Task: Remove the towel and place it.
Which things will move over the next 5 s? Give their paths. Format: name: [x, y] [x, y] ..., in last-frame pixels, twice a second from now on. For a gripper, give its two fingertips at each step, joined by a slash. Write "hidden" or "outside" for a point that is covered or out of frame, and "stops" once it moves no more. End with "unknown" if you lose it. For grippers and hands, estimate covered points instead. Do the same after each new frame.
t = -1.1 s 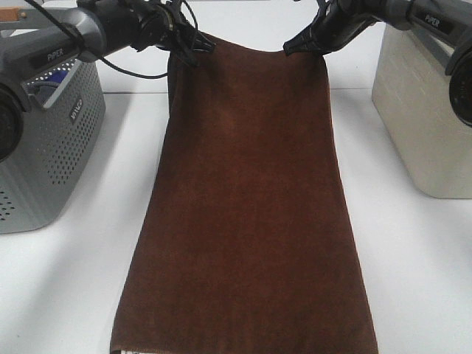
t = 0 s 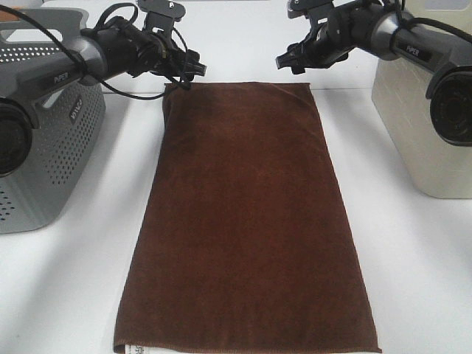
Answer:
left gripper: [187, 88]/[170, 80] [185, 39]/[163, 33] outside outside outside outside outside outside outside outside outside
right gripper: [296, 74]/[322, 69] [294, 66]/[328, 62] outside outside outside [413, 127]/[471, 125] outside outside outside outside outside

